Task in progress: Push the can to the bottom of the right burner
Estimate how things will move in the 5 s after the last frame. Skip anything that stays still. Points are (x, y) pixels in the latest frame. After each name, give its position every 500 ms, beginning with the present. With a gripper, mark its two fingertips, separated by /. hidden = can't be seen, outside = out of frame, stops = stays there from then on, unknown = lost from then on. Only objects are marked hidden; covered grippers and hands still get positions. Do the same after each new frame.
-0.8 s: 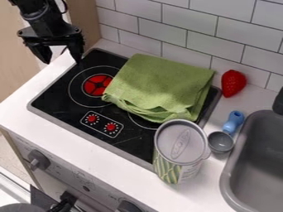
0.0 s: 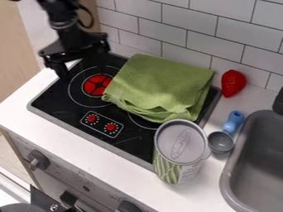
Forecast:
green bean can: (180, 151) (180, 151) (180, 151) (180, 151) (180, 151) (180, 151) (172, 151) (154, 143) (134, 130) (128, 125) (126, 118)
black gripper: (67, 81)/(100, 70) (100, 91)/(129, 73) (133, 100)/(158, 77) (156, 130)/(179, 102) (180, 160)/(200, 128) (204, 190)/(220, 153) (197, 190)/(214, 155) (173, 177)/(194, 146) (150, 164)/(175, 134) (142, 158)/(169, 127) (134, 150)/(161, 120)

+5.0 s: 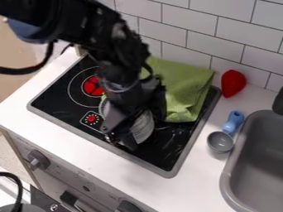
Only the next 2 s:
green bean can: (126, 118) (129, 122) (131, 125) (132, 121) (133, 118)
black gripper: (134, 150)/(161, 120) (140, 162)/(174, 136) (126, 167)/(169, 150) (81, 148)/(124, 148) (43, 100)/(79, 104)

